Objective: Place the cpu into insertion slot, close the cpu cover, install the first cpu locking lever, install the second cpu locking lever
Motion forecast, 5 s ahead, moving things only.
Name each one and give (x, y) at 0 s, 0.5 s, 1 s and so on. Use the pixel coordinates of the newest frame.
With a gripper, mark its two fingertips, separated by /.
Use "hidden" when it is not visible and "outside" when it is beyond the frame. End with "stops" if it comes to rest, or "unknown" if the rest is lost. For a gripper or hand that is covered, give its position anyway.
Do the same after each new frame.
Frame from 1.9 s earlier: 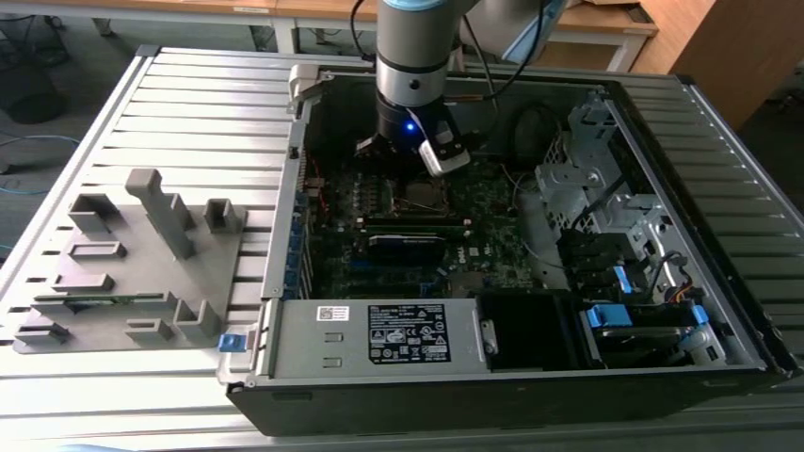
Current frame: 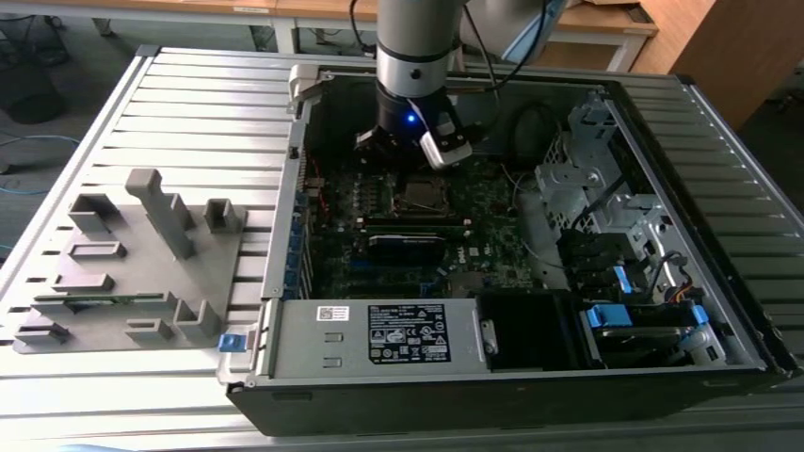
gripper: (404, 185)/(404, 185) (404, 182)/(404, 182) (405, 182)/(405, 182) (408, 182)/(408, 182) (412, 182)/(412, 182) (418, 182)/(418, 182) stops

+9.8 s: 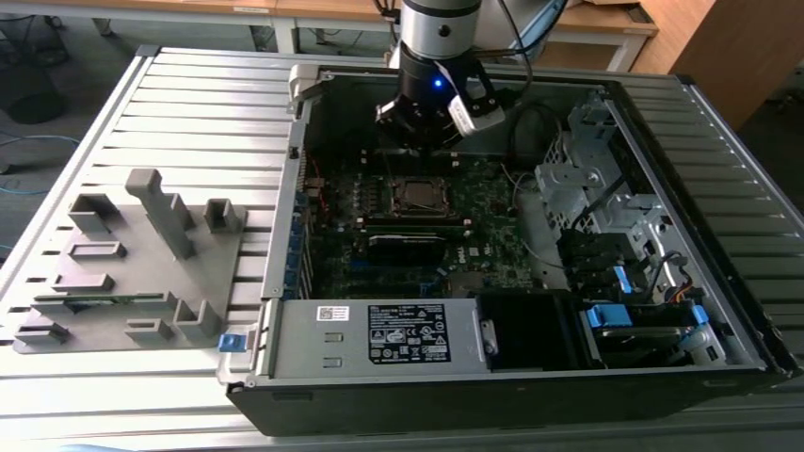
gripper: (424, 163)/(424, 163) (417, 164)/(417, 164) (405, 164)/(405, 164) (393, 164)/(393, 164) (385, 164)/(385, 164) (383, 164)/(383, 164) (383, 162)/(382, 162) (382, 161)/(382, 161) (378, 160)/(378, 160) stops

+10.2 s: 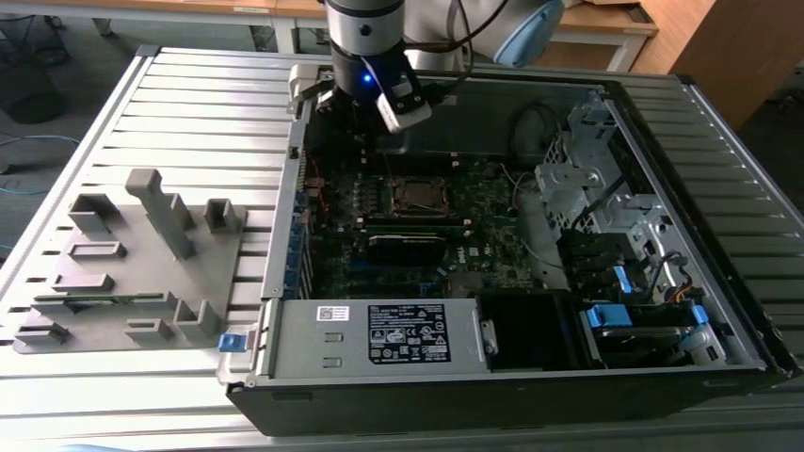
metal cpu locking lever: (386, 161) (386, 161) (386, 161) (386, 160) (388, 159) (391, 159) (400, 161) (412, 166) stops
gripper: (374, 149)/(374, 149) (374, 147)/(374, 147) (374, 146)/(374, 146) (377, 146)/(377, 146) (382, 146)/(382, 146) (388, 146)/(388, 146) (394, 146)/(394, 146) (395, 146)/(395, 146) (395, 147)/(395, 147) (397, 148)/(397, 148) (402, 148)/(402, 148)

